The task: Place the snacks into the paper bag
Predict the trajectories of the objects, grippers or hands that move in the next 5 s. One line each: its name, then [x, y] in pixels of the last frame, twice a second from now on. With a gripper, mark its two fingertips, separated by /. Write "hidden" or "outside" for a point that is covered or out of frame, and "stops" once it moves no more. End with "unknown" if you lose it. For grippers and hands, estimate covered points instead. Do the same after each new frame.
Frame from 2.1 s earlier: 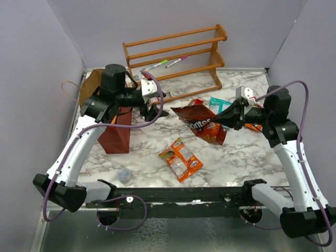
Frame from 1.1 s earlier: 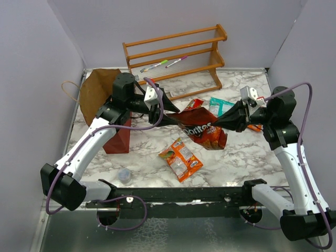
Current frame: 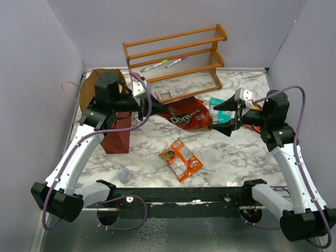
red Doritos bag: [187, 114] [154, 110] [135, 87] [112, 82] [99, 79] [101, 77] [105, 86] [103, 101] [102, 108] [101, 110] [101, 107]
robot's left gripper: [168, 108]/[168, 109] [144, 86]/[144, 87] [116, 65]/[116, 65] [89, 58]/[89, 58] [73, 63]/[74, 63] [79, 58]/[79, 59] [88, 77]/[89, 77] [86, 89]/[87, 89] [99, 103]/[101, 104] [98, 101]/[105, 106] [92, 88]/[109, 98]
robot's right gripper: [209, 125]/[213, 108] [209, 134]/[215, 118] [210, 134]/[217, 118] [210, 134]/[216, 118] [210, 134]/[216, 118] [210, 134]/[216, 118] [210, 135]/[216, 118] [210, 135]/[216, 118] [210, 135]/[216, 119] [210, 135]/[216, 119] [212, 130]/[222, 114]

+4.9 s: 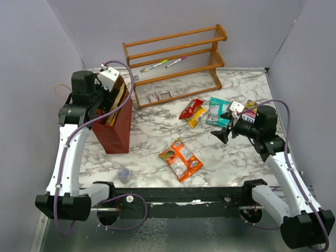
orange Fox's candy pouch: [255, 115] [255, 115] [255, 115] [255, 115] [255, 115] [255, 115] [247, 117] [239, 129] [228, 135] [220, 138] [213, 141]
robot's left gripper: [93, 91]/[109, 99] [94, 86]/[115, 98] [99, 87]/[120, 100] [102, 91]/[122, 104] [103, 92]/[123, 105] [103, 92]/[123, 105] [109, 86]/[126, 98] [119, 77]/[133, 92] [137, 81]/[145, 97] [180, 101]/[181, 117] [202, 120]/[200, 135]
robot's right gripper: [211, 131]/[220, 115] [219, 123]/[232, 111] [227, 126]/[239, 114] [240, 128]/[250, 116] [249, 130]/[256, 120] [253, 125]/[255, 123] [251, 120]/[252, 119] [243, 122]/[243, 121] [232, 130]/[232, 129] [223, 132]/[223, 131] [217, 134]/[217, 133]

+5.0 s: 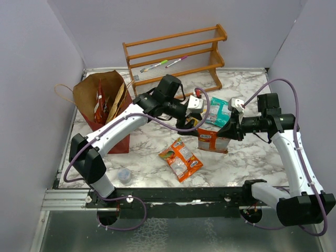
orange Fox's candy pouch: [213, 141] [214, 142] [214, 143] [205, 133] [180, 101] [156, 74] [117, 57] [102, 70] [109, 89] [110, 102] hidden
robot's left gripper: [202, 121]/[200, 135] [208, 132]/[206, 141] [208, 138]/[208, 138] [200, 130]/[200, 130] [173, 100]/[173, 101] [147, 70]/[148, 71] [104, 62]/[105, 62] [92, 72]/[93, 72] [103, 85]/[103, 85] [109, 98]/[110, 99] [107, 99]/[113, 102]
robot's right gripper: [216, 134]/[217, 133] [216, 134]/[216, 133] [216, 134]/[216, 133] [216, 137]/[221, 120] [217, 132]/[227, 116] [219, 130]/[232, 116] stops

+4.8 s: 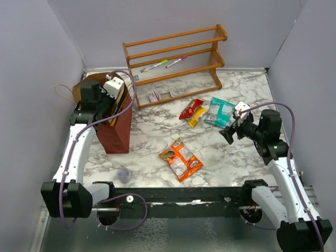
orange Fox's candy pouch: [181, 160] [181, 160] [181, 160] [181, 160] [181, 160] [180, 159] [178, 157] [183, 152] [188, 146] [191, 144] [193, 145]
robot's left gripper: [109, 102]/[112, 104] [103, 94]/[114, 100] [98, 86]/[117, 98] [98, 85]/[119, 98] [101, 87]/[120, 100] [108, 79]/[125, 91] [130, 90]/[141, 103] [148, 101]/[154, 115] [165, 112]/[167, 126] [188, 125]/[185, 138] [196, 130]/[192, 140]
robot's right gripper: [220, 131]/[233, 116] [219, 131]/[233, 117] [214, 138]/[223, 125] [199, 160]/[200, 145] [194, 167]/[194, 154] [193, 160]/[193, 157] [192, 156]/[192, 155] [191, 148]/[191, 147] [193, 138]/[193, 137] stops

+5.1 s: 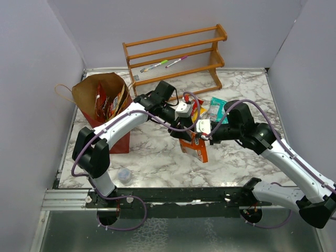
orange Fox's candy pouch: [193, 145] [196, 145] [195, 138] [190, 114] [160, 77] [124, 62] [105, 76] [110, 91] [110, 101] [109, 105] [107, 106]
robot's left gripper: [196, 132]/[192, 140] [194, 138]/[194, 138] [192, 135]/[192, 135] [187, 111]/[187, 111] [158, 77]/[159, 77] [107, 53]/[107, 53] [102, 70]/[102, 70] [106, 79]/[107, 80] [107, 89]/[108, 89] [108, 95]/[109, 95] [107, 95]/[114, 98]
robot's right gripper: [195, 137]/[195, 135] [196, 136]/[196, 135] [206, 137]/[208, 119] [212, 131]/[220, 115] [209, 136]/[217, 122] stops

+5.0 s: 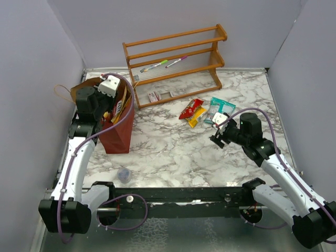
teal snack pouch: [219, 112] [219, 112] [219, 112] [219, 112] [219, 112] [219, 113] [213, 120] [202, 132] [200, 139] [203, 139] [205, 140]
small yellow snack packet: [196, 117] [196, 117] [196, 117] [196, 117] [196, 117] [195, 118] [193, 123] [182, 129] stops
robot's left gripper: [106, 93]/[113, 96] [100, 84]/[112, 89] [96, 84]/[118, 94] [98, 84]/[119, 95] [101, 84]/[121, 96] [110, 80]/[128, 93] [127, 87]/[140, 102] [153, 98]/[160, 115] [179, 118]/[181, 135] [193, 133]/[193, 150] [200, 135]/[200, 148]
robot's right gripper: [210, 136]/[217, 122] [211, 134]/[220, 120] [216, 133]/[226, 120] [222, 132]/[229, 121] [224, 127]/[229, 119] [225, 124]/[226, 123] [224, 120]/[225, 119] [212, 128]/[212, 127] [208, 134]/[209, 133] [212, 134]/[213, 133] [213, 134]/[213, 133]

